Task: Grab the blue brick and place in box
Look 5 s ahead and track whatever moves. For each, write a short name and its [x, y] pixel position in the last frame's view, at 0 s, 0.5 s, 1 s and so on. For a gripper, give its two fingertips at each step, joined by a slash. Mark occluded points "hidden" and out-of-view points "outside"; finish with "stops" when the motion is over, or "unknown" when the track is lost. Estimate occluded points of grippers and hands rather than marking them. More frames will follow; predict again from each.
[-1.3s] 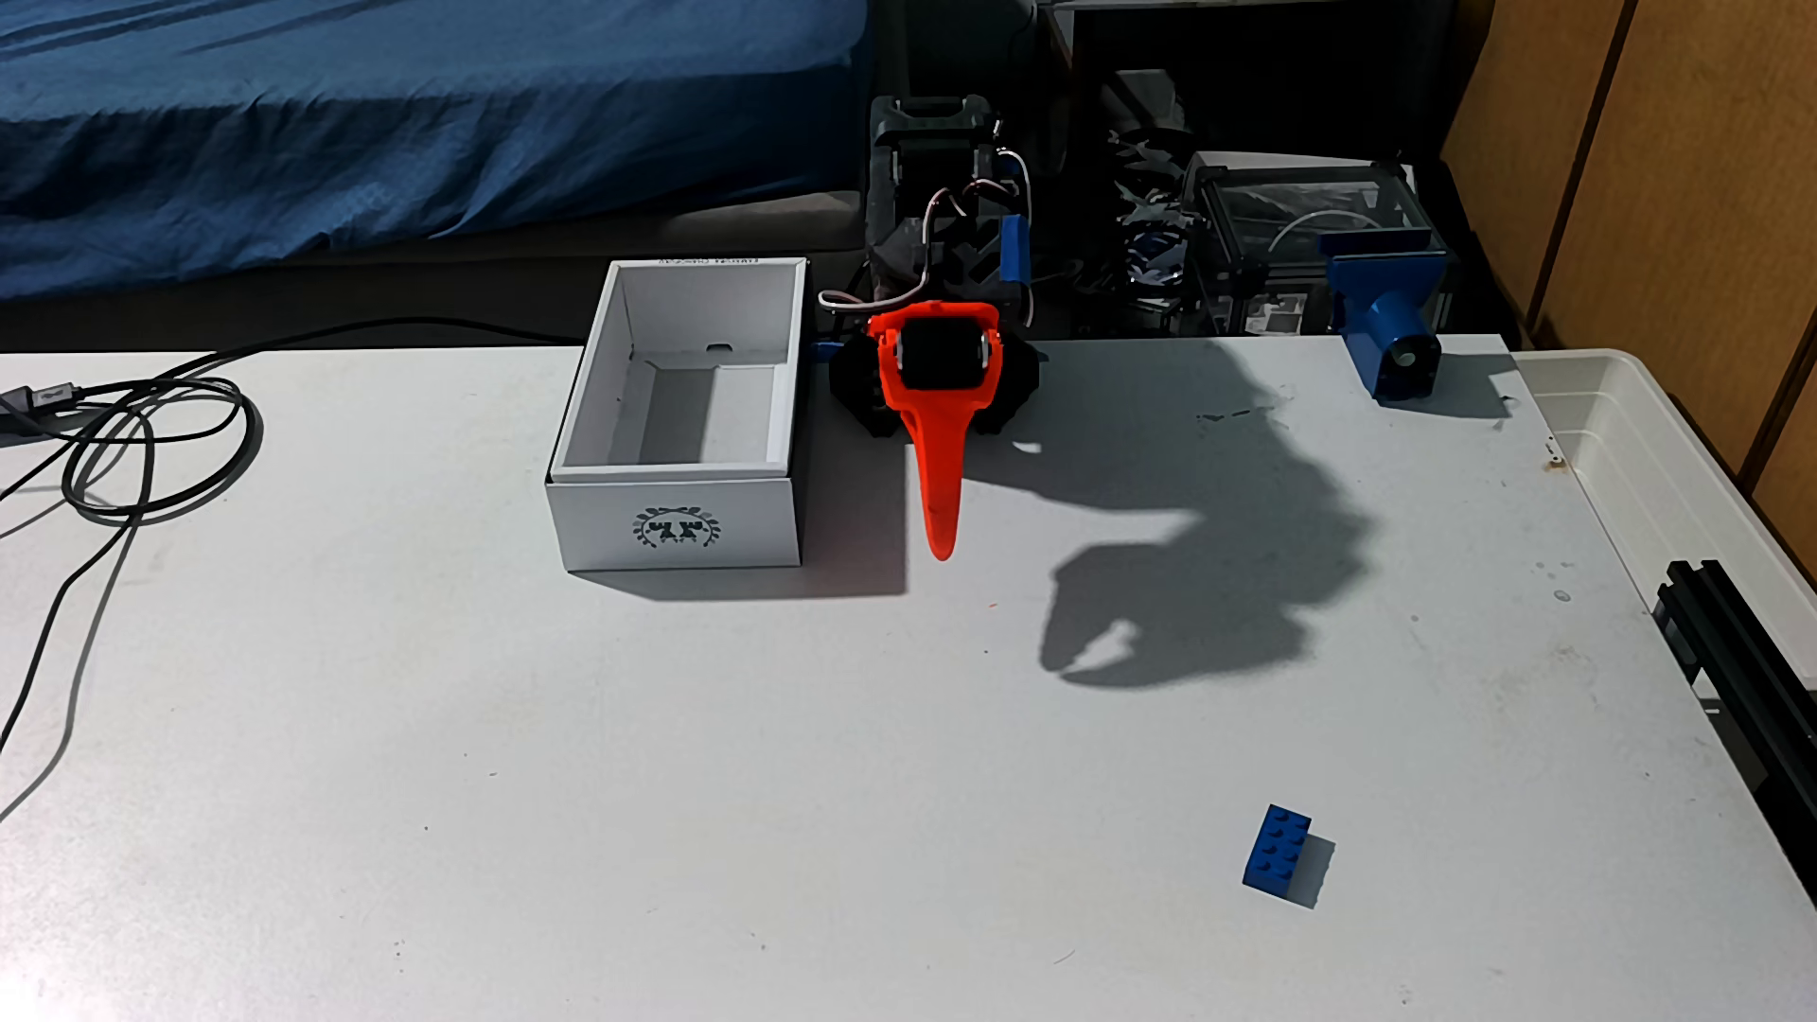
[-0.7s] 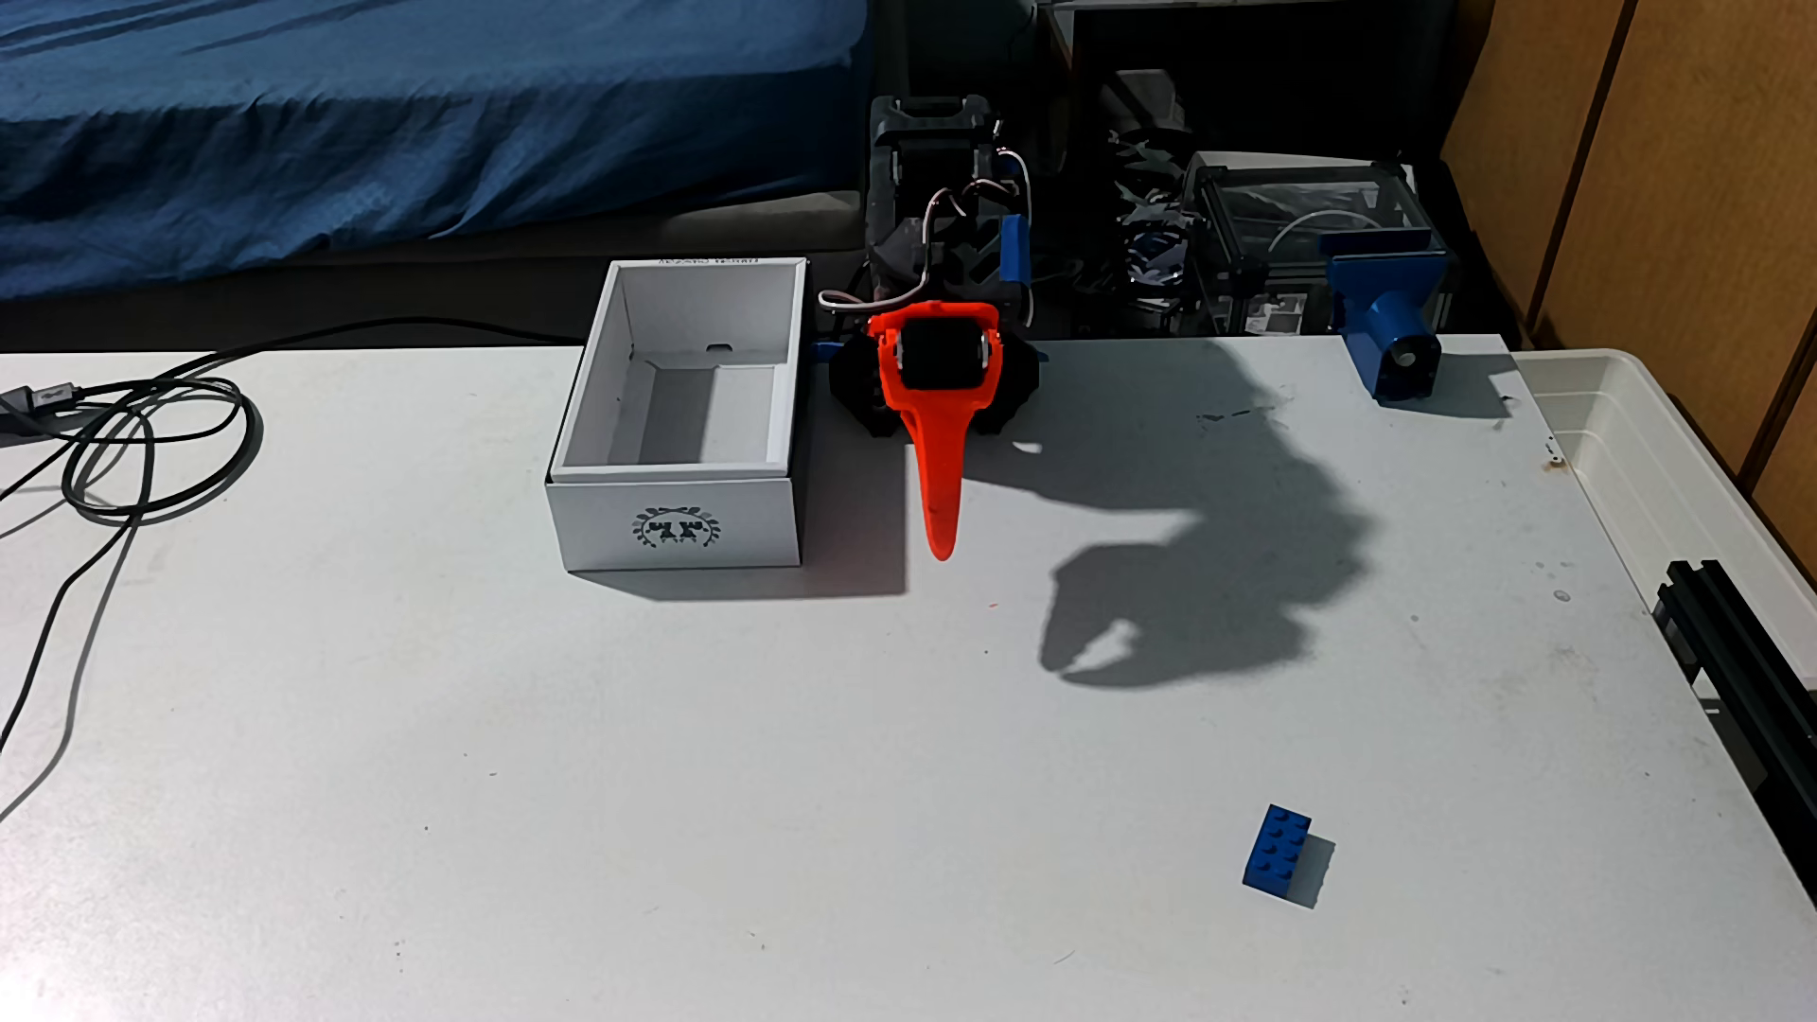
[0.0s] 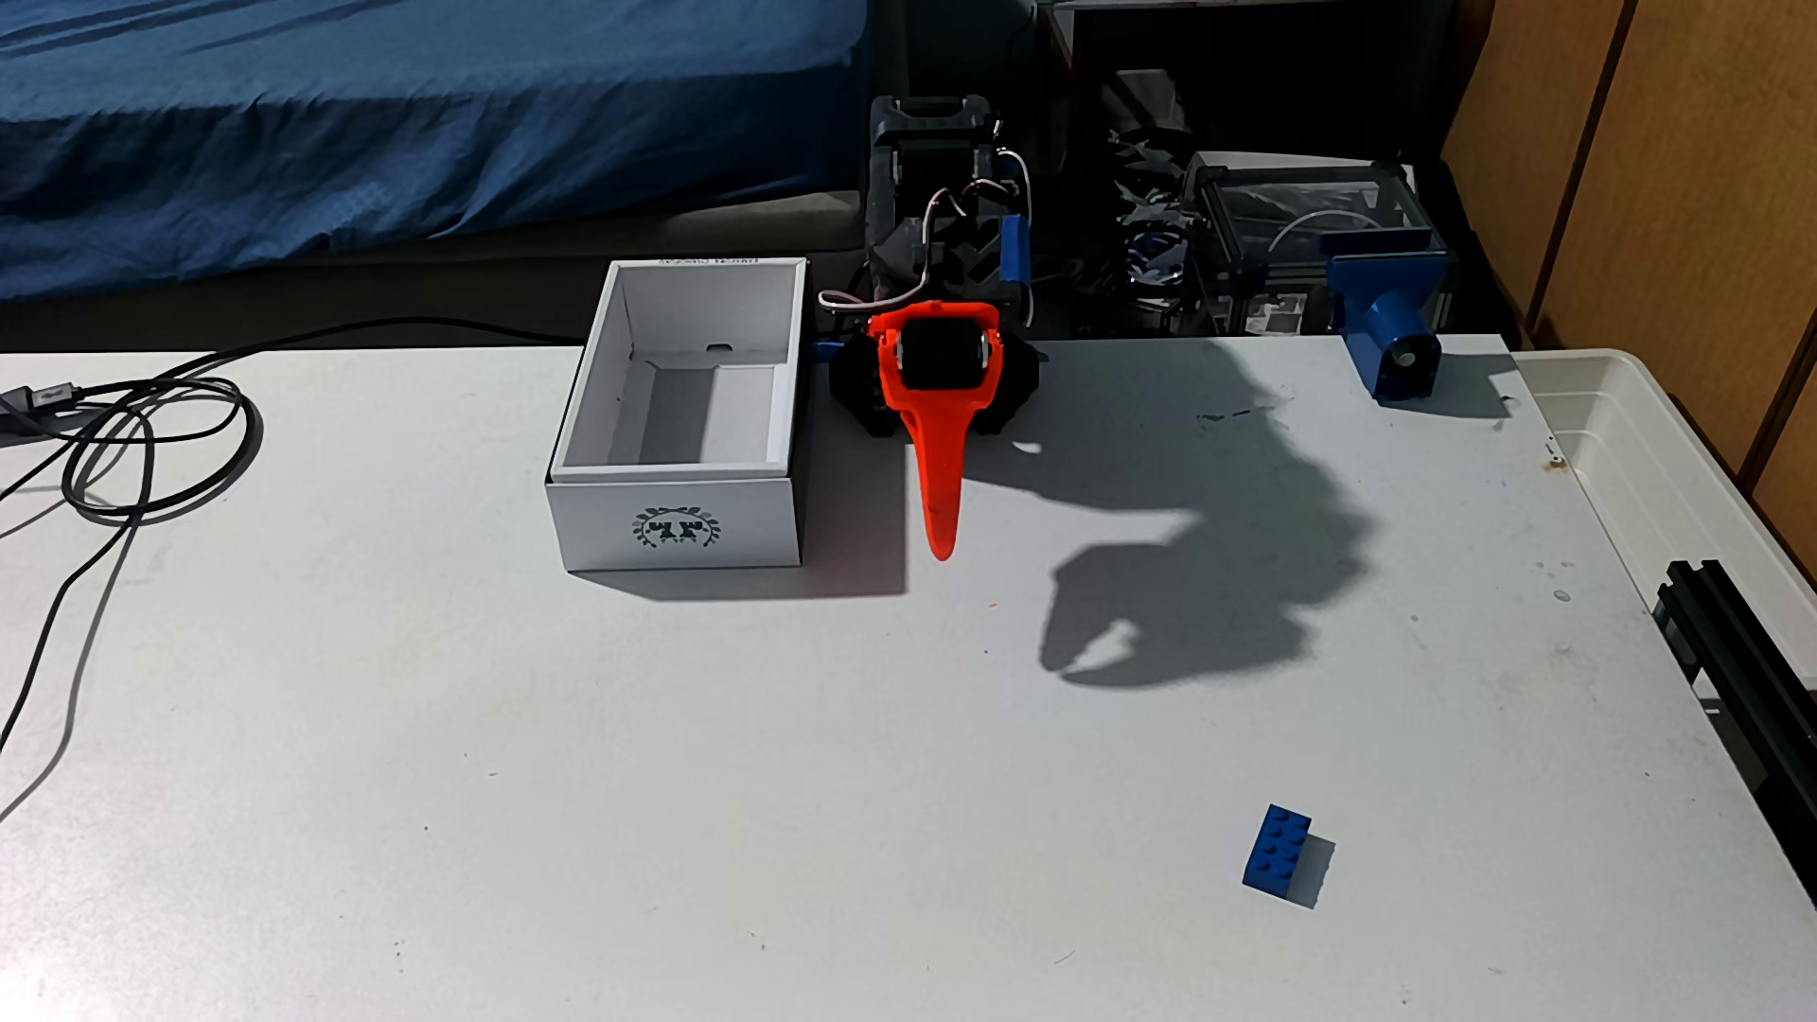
gripper: [944, 559]/[944, 559] [944, 559]/[944, 559] [944, 559]/[944, 559] [944, 559]/[944, 559] [944, 559]/[944, 559] [944, 559]/[944, 559] [944, 559]/[944, 559] [908, 511]/[908, 510] [791, 454]/[791, 454] [699, 522]/[699, 521] [795, 559]/[795, 559]

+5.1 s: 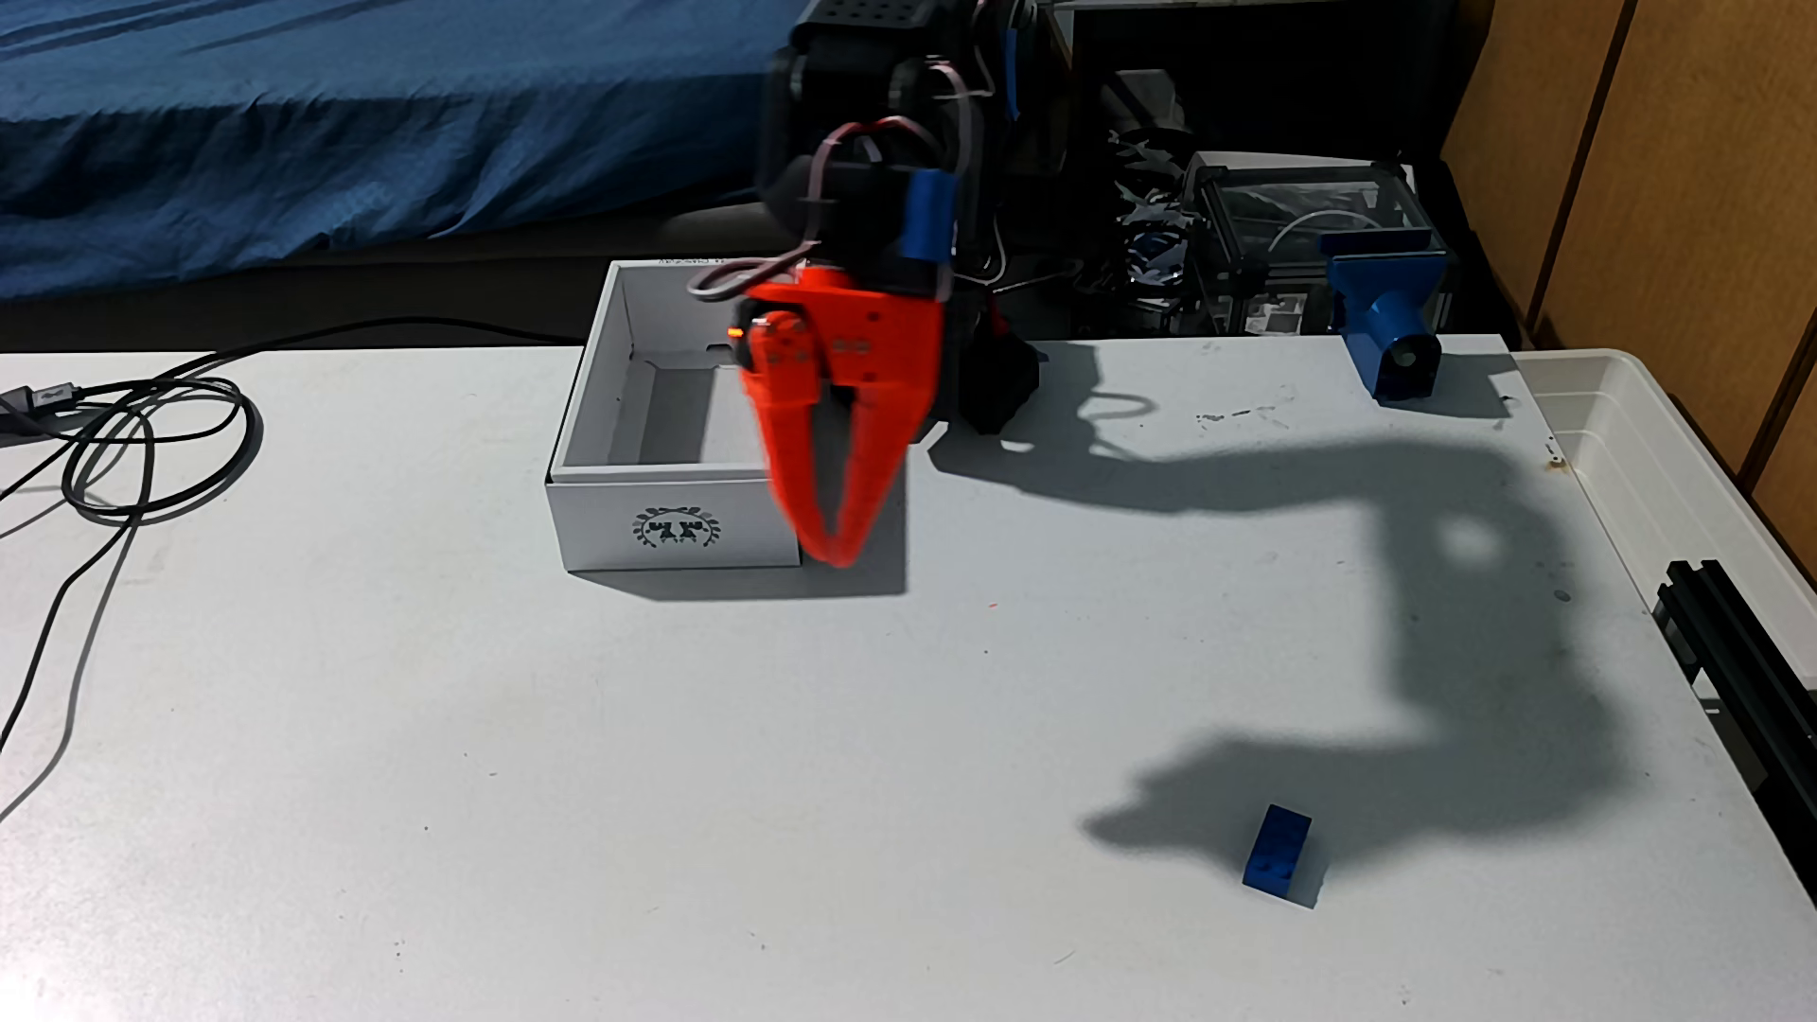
gripper: [836, 564]/[835, 564] [1061, 566]/[1060, 566] [1108, 565]/[1106, 565] [1139, 691]/[1092, 703] [1241, 682]/[1113, 695] [1295, 746]/[1122, 751] [1346, 793]/[1154, 790] [1399, 797]/[1198, 803] [1398, 848]/[1202, 846] [1382, 876]/[1191, 867] [1380, 881]/[1198, 872]

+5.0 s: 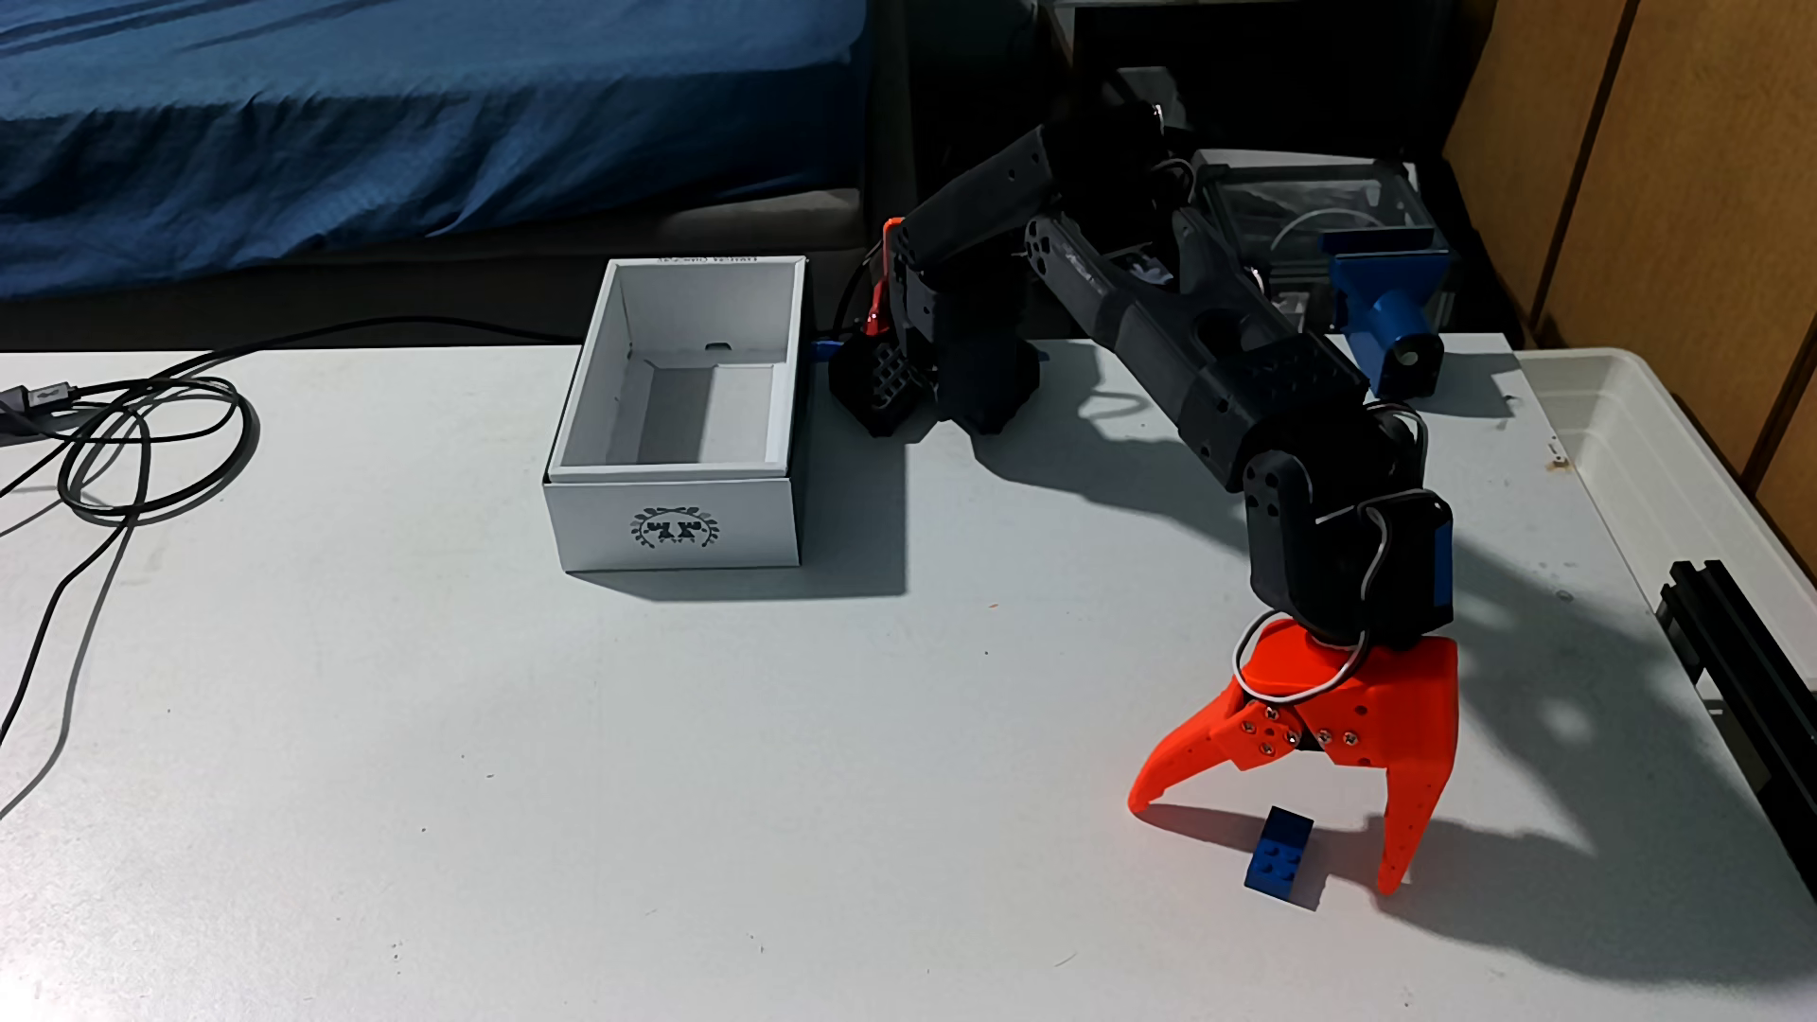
blue brick: [1278, 852] [1278, 852] [1278, 852] [1278, 852] [1272, 850] [1266, 849] [1265, 849] [1272, 851] [1255, 841] [1222, 822] [1059, 698]
gripper: [1380, 881]/[1198, 872] [1384, 894]/[1273, 889] [1358, 873]/[1257, 865] [1323, 862]/[1224, 849] [1297, 861]/[1207, 847] [1277, 860]/[1211, 848] [1279, 858]/[1229, 849] [1297, 855]/[1250, 847] [1293, 853]/[1272, 850] [1287, 854]/[1266, 851] [1105, 677]/[1085, 671]

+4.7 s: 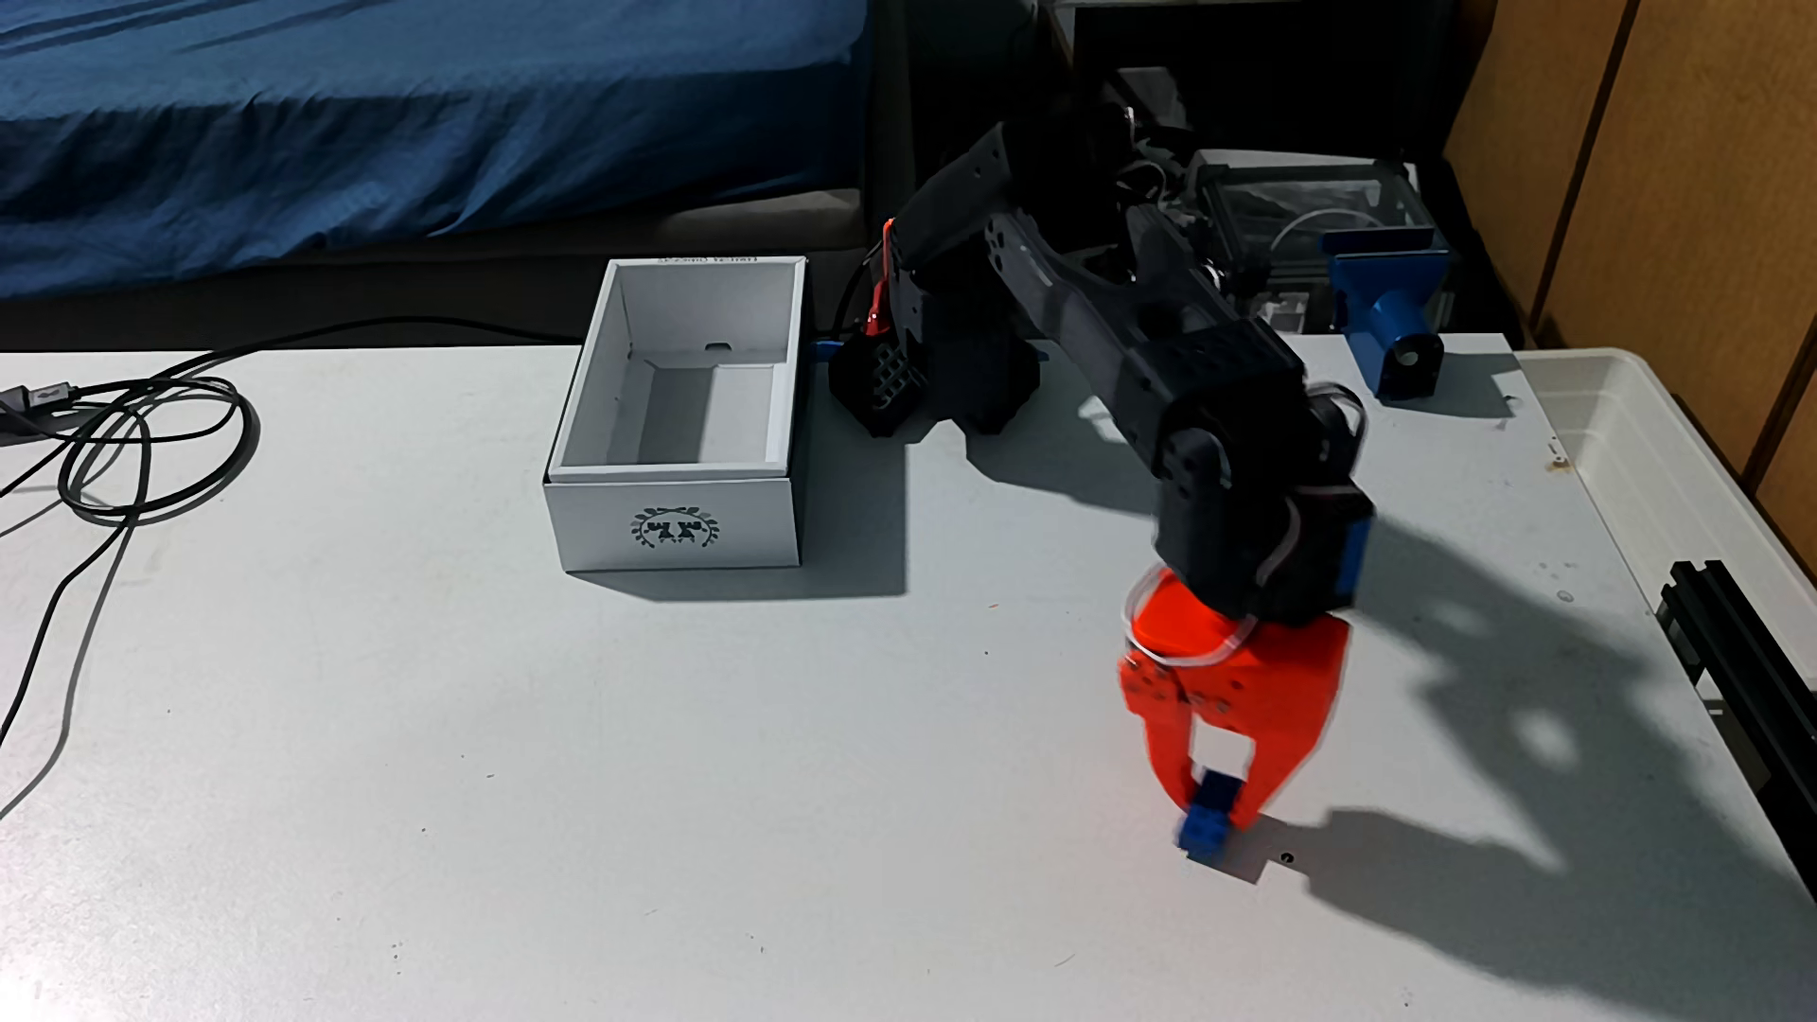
blue brick: [1209, 815] [958, 620] [707, 426] [715, 439] [723, 452] stops
gripper: [1225, 810]/[1205, 805] [974, 599]/[954, 594] [739, 428]/[721, 424] [697, 356]/[681, 354] [711, 367]/[671, 363] [727, 391]/[621, 393] [770, 440]/[728, 445] [934, 516]/[851, 532] [1032, 522]/[1040, 553] [1025, 519]/[1038, 528] [1038, 413]/[1038, 413]

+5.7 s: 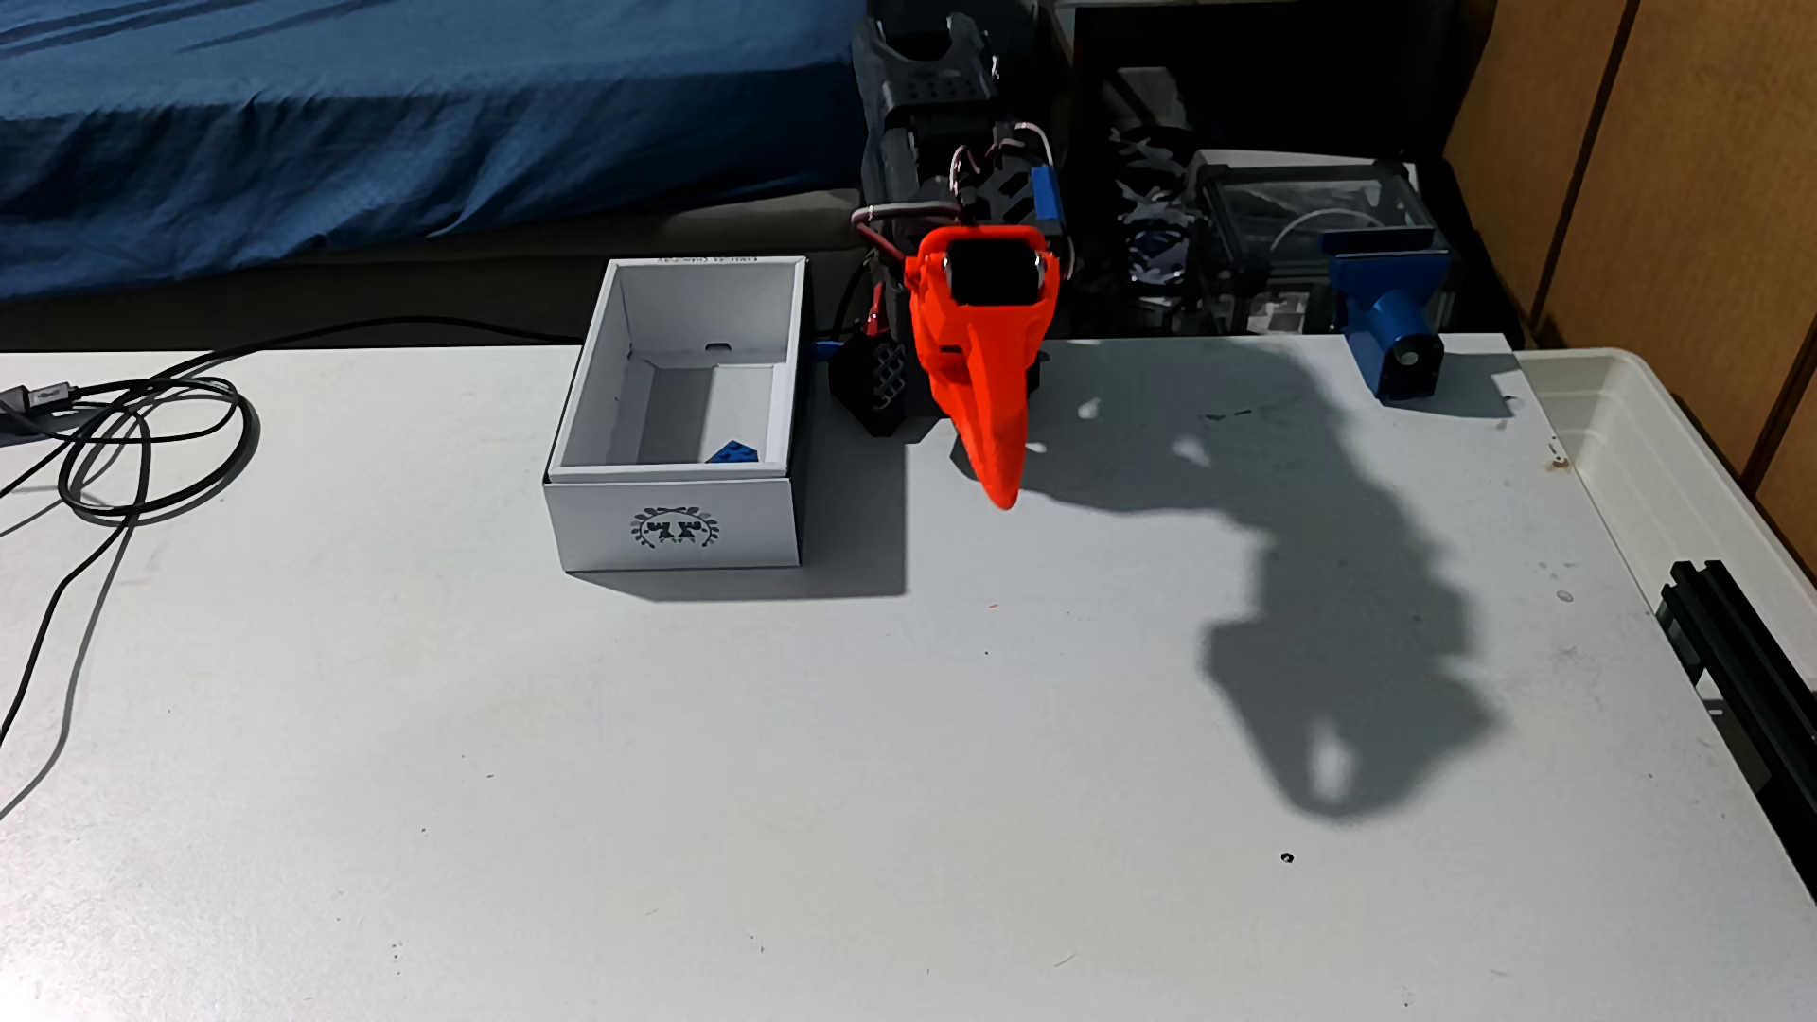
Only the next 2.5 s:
gripper: [1012, 502]/[1012, 502] [980, 534]/[980, 533] [964, 564]/[964, 564] stops

